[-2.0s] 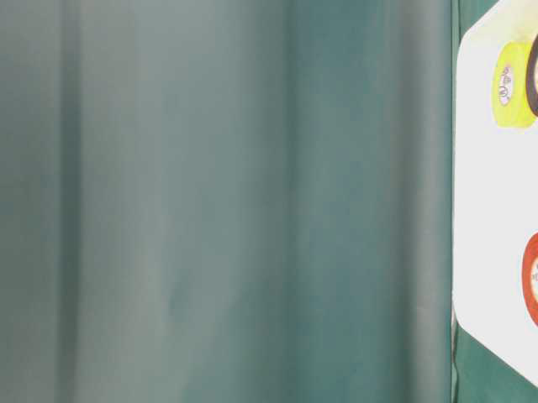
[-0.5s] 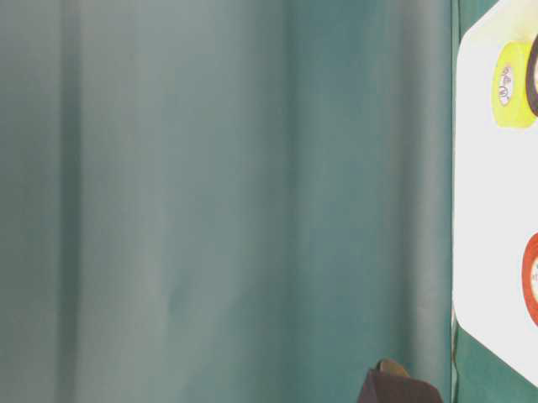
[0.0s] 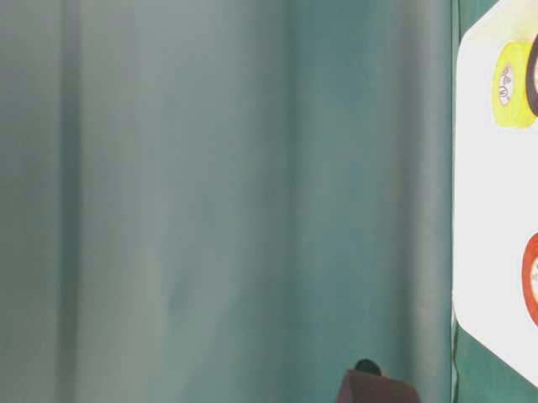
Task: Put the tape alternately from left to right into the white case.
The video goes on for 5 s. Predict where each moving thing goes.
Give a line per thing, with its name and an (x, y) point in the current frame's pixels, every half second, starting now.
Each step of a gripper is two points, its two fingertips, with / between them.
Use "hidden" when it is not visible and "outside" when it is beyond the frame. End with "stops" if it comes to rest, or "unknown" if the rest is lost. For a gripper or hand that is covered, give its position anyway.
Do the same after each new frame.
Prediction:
green tape roll: hidden hidden hidden (464, 401) (458, 369) (449, 314) (443, 268) (463, 264) (509, 271) stops
left gripper: outside outside outside outside outside outside (447, 272)/(442, 268) (459, 267)/(452, 263) (483, 268)/(473, 266) outside outside

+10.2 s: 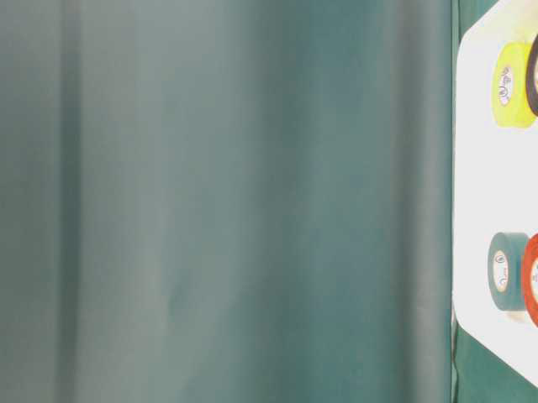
white tape roll: hidden hidden hidden hidden hidden hidden (478, 160) (466, 166) (462, 168) (489, 170) (503, 172)
right gripper: outside outside outside outside (536, 70)/(535, 66) (514, 138)/(512, 134) (471, 156)/(466, 154) (459, 161)/(455, 159) (456, 163)/(452, 160) (465, 166)/(453, 163) (456, 120)/(442, 119)

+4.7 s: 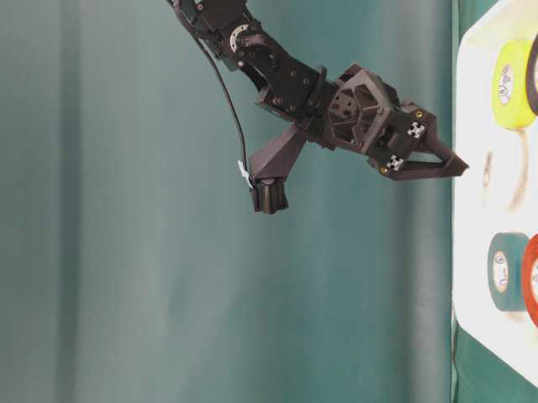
right gripper: (469, 167)/(454, 164) (450, 99)/(437, 99) (432, 33)/(420, 36) outside outside outside outside outside outside outside outside

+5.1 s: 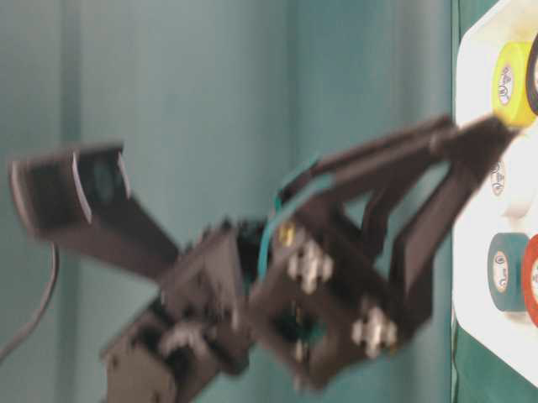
blue tape roll: hidden hidden hidden hidden hidden hidden (521, 123) (501, 148) (502, 172) (530, 176) (536, 177)
left gripper: (516, 128)/(458, 123) (536, 60)/(525, 74) outside outside outside outside (536, 107)/(530, 122) (526, 133)/(509, 143) (524, 151)/(502, 158) (535, 147)/(518, 155) (522, 211)/(498, 214)

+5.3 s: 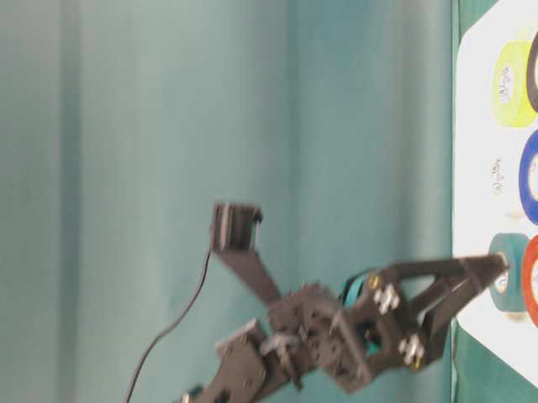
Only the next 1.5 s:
left gripper: (509, 263)/(480, 262) (482, 347)/(451, 338) outside outside

